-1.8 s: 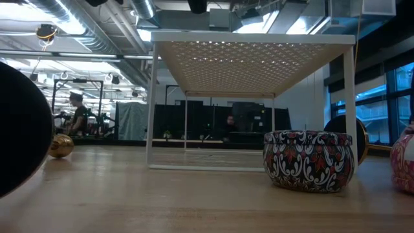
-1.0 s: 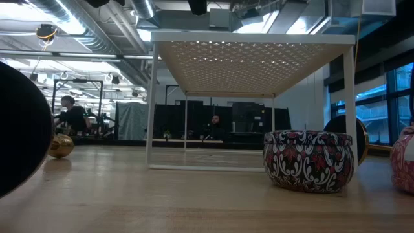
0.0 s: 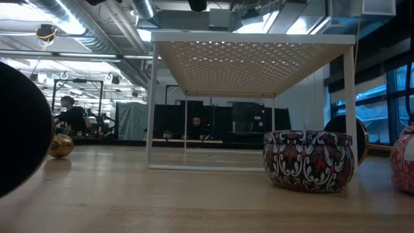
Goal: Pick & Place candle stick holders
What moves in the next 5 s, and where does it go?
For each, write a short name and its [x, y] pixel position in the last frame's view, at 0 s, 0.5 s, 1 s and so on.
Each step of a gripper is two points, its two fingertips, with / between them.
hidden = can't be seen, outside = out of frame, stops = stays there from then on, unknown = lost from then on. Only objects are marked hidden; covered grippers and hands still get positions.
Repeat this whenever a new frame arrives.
multicoloured patterned candle tin: hidden hidden hidden hidden hidden hidden hidden hidden hidden [249, 9] [251, 25]
robot's left gripper: outside outside outside outside outside outside outside outside outside [184, 11]/outside [184, 19]/outside
robot's right gripper: outside outside outside outside outside outside outside outside outside outside/[264, 16] [235, 29]/[258, 40]

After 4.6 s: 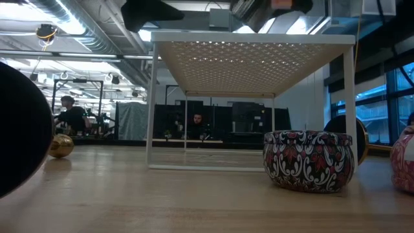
multicoloured patterned candle tin: [249, 9] [251, 28] hidden hidden hidden hidden hidden hidden hidden hidden hidden
robot's left gripper: [184, 16]/outside [183, 18]/outside [176, 21]/outside [176, 25]/outside [174, 36]/outside [173, 39]/[181, 0] [170, 43]/[178, 6] [169, 44]/[177, 7] [169, 44]/[176, 7] [168, 45]/[176, 9] [166, 48]/[174, 12]
robot's right gripper: [243, 1]/[261, 20] [233, 35]/[256, 47] [252, 52]/[278, 60] [237, 48]/[264, 59] [239, 66]/[267, 72] [241, 68]/[269, 73] [246, 70]/[273, 73] [243, 69]/[271, 73] [242, 68]/[271, 73] [242, 67]/[272, 73] [251, 67]/[280, 72]

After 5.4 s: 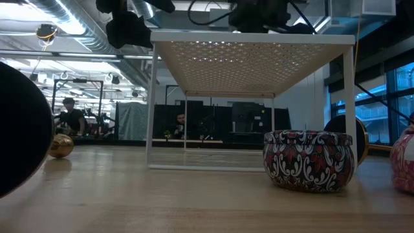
robot's left gripper: [166, 48]/[174, 12] [164, 50]/[172, 15] [165, 57]/[175, 17] [166, 27]/outside outside outside outside outside outside outside outside
robot's right gripper: [255, 62]/[284, 69] [296, 6]/[309, 37] outside/[317, 19] outside outside outside/[283, 7] [280, 26]/[266, 26] [278, 36]/[269, 37] [278, 51]/[270, 51] [273, 52]/[268, 52] [272, 51]/[270, 52]

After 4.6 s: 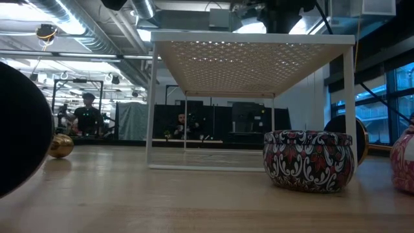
robot's right gripper: [273, 52]/[269, 52] [272, 51]/[270, 51] [265, 50]/[266, 50] [259, 48]/[260, 49] [261, 48]/[261, 49] [261, 46]/[262, 49] [254, 16]/[255, 23] outside outside outside outside

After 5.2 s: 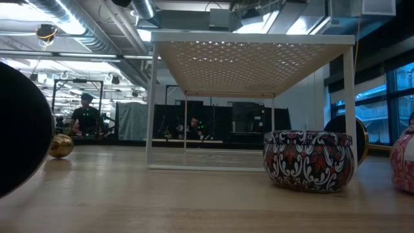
black floral candle tin: [309, 161] [309, 161] [309, 161] [309, 161] [309, 161] [309, 161] [302, 157] [290, 151] [282, 160] [276, 160] [275, 161]
robot's left gripper: outside outside outside outside outside outside outside outside outside outside [158, 55]/[158, 55]
robot's right gripper: outside outside outside outside outside outside/[339, 84] [322, 74]/[322, 109] [317, 148]/[321, 151] [302, 144]/[311, 147] [272, 129]/[288, 140] [262, 128]/[280, 137]

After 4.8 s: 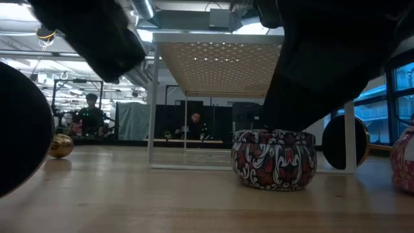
black floral candle tin: [274, 160] [277, 162] [280, 163] [283, 165] [279, 166] [279, 165] [277, 163] [322, 128] [309, 16] hidden hidden
gold candlestick holder with black base: [359, 141] [369, 142] [379, 143] [389, 144] [392, 144] [389, 144] [386, 144] [387, 144] stops
robot's left gripper: [132, 58]/[132, 58] [147, 45]/[147, 45] [147, 44]/[146, 43] [144, 41]/[144, 40] [142, 36]/[142, 36] [141, 33]/[141, 33] [138, 31]/[138, 31] [138, 31]/[138, 31] [138, 31]/[138, 31] [138, 31]/[138, 31] [137, 27]/[136, 27]
robot's right gripper: [263, 127]/[282, 137] [247, 140]/[269, 146] [245, 143]/[265, 147] [271, 157]/[274, 159] [255, 152]/[263, 154] [254, 180]/[259, 167] [260, 183]/[264, 173] [311, 145]/[294, 156] outside/[287, 54] outside outside

